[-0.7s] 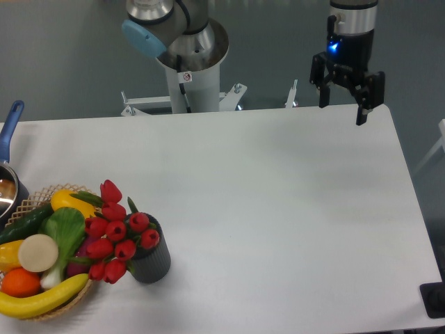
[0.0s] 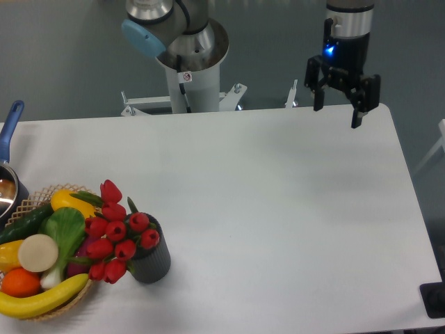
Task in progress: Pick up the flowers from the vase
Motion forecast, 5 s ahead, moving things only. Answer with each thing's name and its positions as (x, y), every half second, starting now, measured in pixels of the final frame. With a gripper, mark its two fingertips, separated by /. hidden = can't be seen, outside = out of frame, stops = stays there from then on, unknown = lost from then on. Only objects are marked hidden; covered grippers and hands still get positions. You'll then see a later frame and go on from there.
red tulip bouquet: (118, 234) (118, 234) (118, 234) (118, 234) (118, 234) (118, 234) (116, 233) (114, 235) (113, 235) (114, 222) (114, 210)
gripper: (356, 124)/(321, 108) (327, 144)/(287, 131) (268, 196)/(230, 176) (230, 209)/(194, 182) (195, 228)/(165, 198) (162, 244)/(136, 210) (144, 255)/(121, 219) (132, 251)/(121, 234) (131, 246)/(123, 235) (129, 231)/(120, 220) (126, 226)/(114, 214)

